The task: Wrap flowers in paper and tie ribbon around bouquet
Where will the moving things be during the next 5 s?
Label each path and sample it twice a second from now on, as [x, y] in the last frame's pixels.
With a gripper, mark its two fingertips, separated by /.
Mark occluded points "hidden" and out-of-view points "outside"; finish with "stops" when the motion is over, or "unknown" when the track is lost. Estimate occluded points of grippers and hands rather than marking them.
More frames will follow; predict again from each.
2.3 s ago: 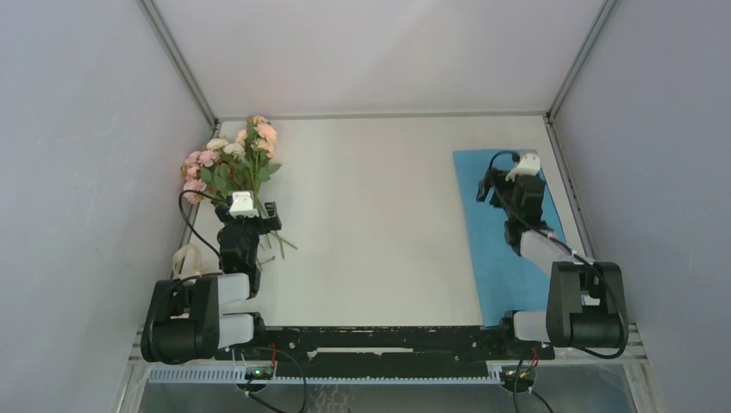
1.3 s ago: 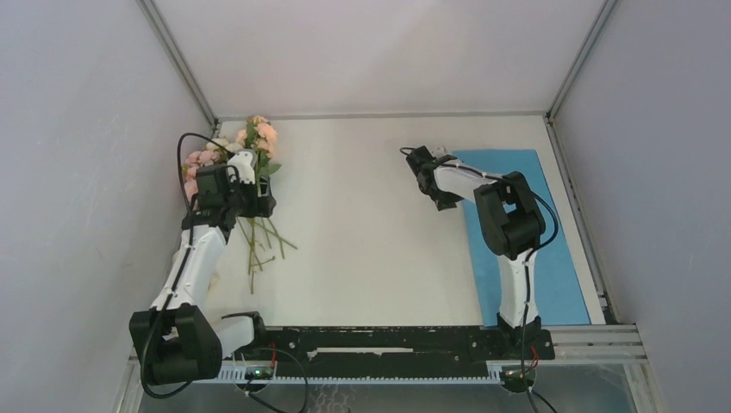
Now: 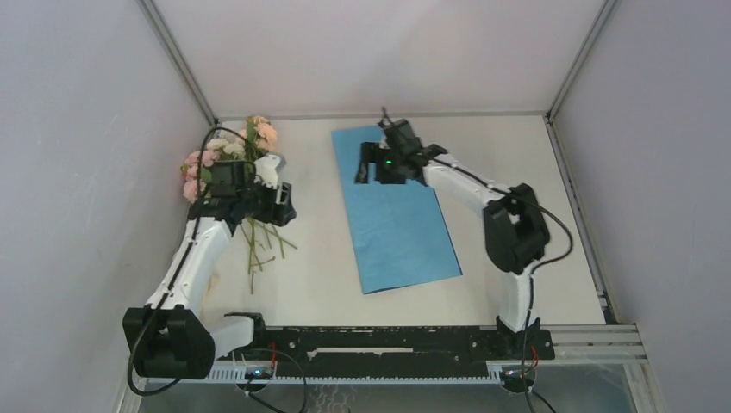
blue wrapping paper: [393, 212] [394, 209] [395, 205] [395, 200] [392, 188] [391, 183] [390, 187] [390, 189] [367, 181] [339, 176] [335, 175]
robot's left gripper: [276, 207]/[295, 214] [372, 264]/[374, 294] [386, 264]/[387, 282] [378, 264]/[380, 282] [373, 248]/[373, 248] [361, 224]/[361, 224] [356, 220]/[369, 242] [367, 213]/[377, 229] [315, 176]/[315, 176] [275, 198]/[275, 198] [276, 200]/[276, 200]
robot's right gripper: [359, 179]/[382, 179] [429, 223]/[453, 230] [428, 226]/[451, 232] [430, 222]/[454, 228] [438, 215]/[462, 223] [418, 216]/[434, 231] [409, 219]/[409, 219] [396, 207]/[396, 207] [428, 179]/[449, 188] [428, 197]/[448, 211] [391, 213]/[408, 227]

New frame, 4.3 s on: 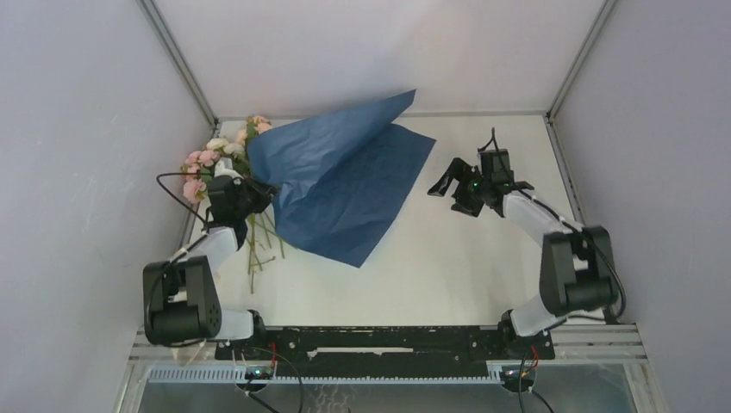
blue wrapping paper: [340, 177] [336, 175] [333, 173] [331, 171] [331, 171] [331, 170] [377, 158] [398, 197] [400, 204] stops
robot's left gripper: [278, 188]/[278, 188] [276, 200]/[276, 200] [277, 201]/[277, 201] [277, 202]/[277, 202] [277, 202]/[277, 202] [278, 202]/[278, 202] [300, 195]/[300, 195] [321, 205]/[321, 205] [291, 212]/[313, 203] [246, 203]/[256, 202] [241, 198]/[248, 197]
robot's right gripper: [430, 192]/[451, 206] [401, 202]/[418, 217] [385, 203]/[400, 217] [405, 182]/[423, 197] [388, 173]/[404, 189] [393, 185]/[393, 185] [442, 210]/[442, 210] [484, 226]/[495, 240] [470, 196]/[486, 205] [422, 198]/[438, 200] [423, 204]/[439, 205]

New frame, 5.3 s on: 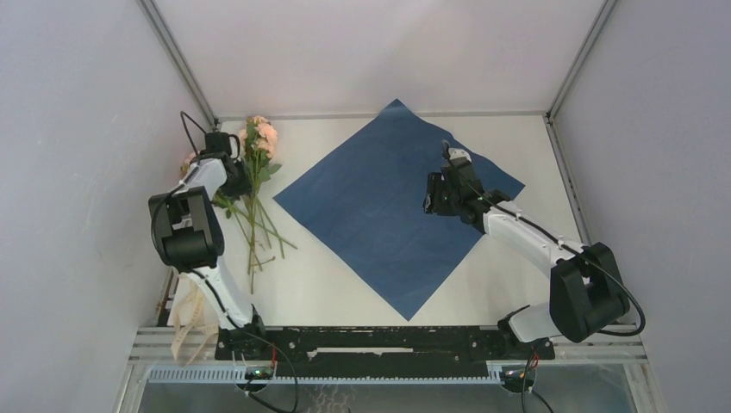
small dark orange flower: [248, 192] [246, 192] [204, 119] [289, 143] [333, 152] [377, 161] [398, 164] stops
peach rose stem: [259, 173] [259, 173] [259, 173] [259, 173] [259, 173] [259, 173] [260, 174] [252, 137] [244, 79] [306, 102] [394, 121]
robot's left gripper: [240, 198]/[249, 196] [243, 196]/[243, 196] [220, 125]/[220, 125] [298, 141]/[298, 141] [256, 162]/[275, 151] [243, 200]/[259, 197] [250, 206]/[257, 206] [252, 203]/[252, 203] [279, 130]/[279, 130] [313, 155]/[324, 151] [256, 202]/[271, 195]
robot's right gripper: [426, 204]/[442, 205] [430, 204]/[447, 205] [390, 199]/[413, 192] [285, 184]/[305, 170] [335, 176]/[335, 176] [400, 170]/[409, 170] [402, 179]/[419, 178] [402, 178]/[420, 177] [323, 191]/[345, 176] [319, 176]/[319, 176] [399, 176]/[403, 175]

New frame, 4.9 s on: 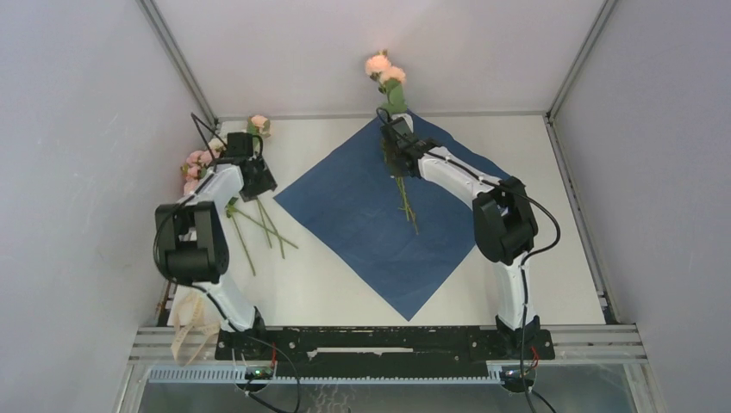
peach rose stem: [394, 117] [390, 155] stops
pale peach rose stem: [256, 161] [256, 161] [256, 162] [251, 154] [306, 141] [362, 128] [407, 120] [390, 146] [381, 152] [372, 156] [372, 156]
white rose stem: [241, 178] [241, 178] [241, 178] [241, 178] [241, 178] [241, 178] [241, 178] [241, 178] [247, 180] [251, 179] [258, 155]
robot's left gripper: [258, 196]/[272, 189] [257, 201]/[261, 199] [253, 208]/[258, 206] [251, 193]/[251, 193] [305, 172]/[305, 172] [344, 197]/[344, 197] [286, 183]/[305, 180] [248, 203]/[269, 193] [246, 192]/[263, 183] [258, 190]/[258, 190] [271, 158]/[271, 158]
robot's right gripper: [398, 171]/[398, 171] [396, 185]/[409, 182] [395, 177]/[408, 174] [393, 179]/[406, 176] [344, 154]/[363, 158] [332, 168]/[333, 168] [385, 146]/[385, 146] [395, 160]/[416, 157] [396, 176]/[418, 170] [393, 188]/[415, 180] [297, 201]/[319, 186]

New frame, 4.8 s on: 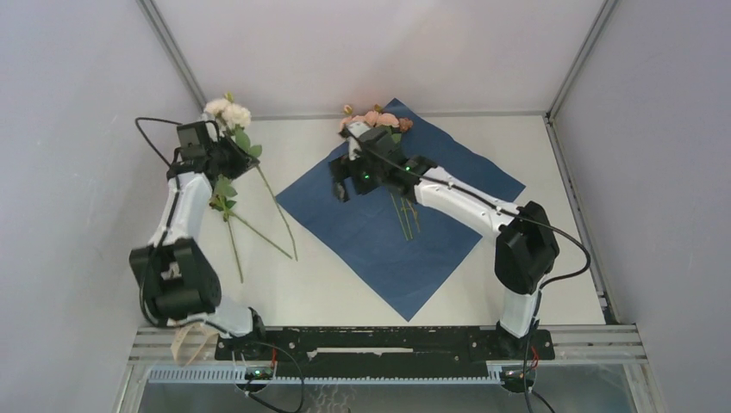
white rose stem: [250, 154] [277, 159] [344, 132] [386, 157] stops
pink rose stem: [220, 196] [220, 196] [220, 196] [220, 196] [220, 194] [219, 193] [225, 171] [268, 156] [287, 143] [354, 116] [365, 142]
robot's left gripper: [259, 162]/[259, 162] [286, 170]/[286, 170] [231, 204]/[253, 183] [208, 216]/[227, 196] [220, 226]/[234, 210] [233, 233]/[237, 229] [240, 210]/[240, 210] [271, 173]/[271, 173] [289, 190]/[289, 190] [222, 206]/[241, 183] [206, 215]/[226, 195]
robot's right gripper: [334, 192]/[359, 179] [288, 205]/[298, 200] [355, 180]/[355, 180] [394, 176]/[408, 171] [395, 185]/[413, 178] [396, 189]/[414, 181] [384, 186]/[403, 177] [289, 203]/[308, 191] [283, 218]/[283, 218] [363, 183]/[363, 183] [405, 195]/[418, 188]

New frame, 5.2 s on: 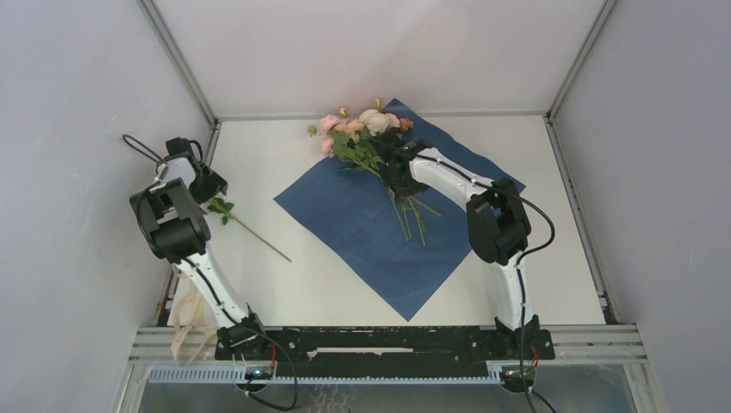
blue wrapping paper: [400, 205] [400, 205] [400, 205] [400, 205] [400, 205] [400, 205] [400, 205] [394, 208] [387, 211] stops
pink rose stem: [216, 206] [223, 210] [256, 179] [296, 177] [392, 165] [433, 161] [427, 163] [404, 167] [399, 174] [410, 177] [405, 176]
robot's left gripper: [206, 213]/[223, 196] [219, 207]/[219, 207] [251, 170]/[251, 170] [269, 183]/[281, 166] [281, 212]/[300, 192] [292, 194]/[303, 187] [319, 150]/[326, 146] [348, 147]/[355, 144] [358, 138]/[367, 135] [347, 130]/[361, 130] [354, 202]/[357, 203]
robot's right gripper: [404, 201]/[421, 191] [395, 200]/[415, 191] [289, 209]/[307, 198] [302, 221]/[302, 221] [386, 161]/[406, 158] [427, 165]/[447, 167] [431, 146]/[446, 152] [405, 157]/[410, 158] [392, 157]/[408, 156] [416, 153]/[433, 152] [413, 206]/[413, 206]

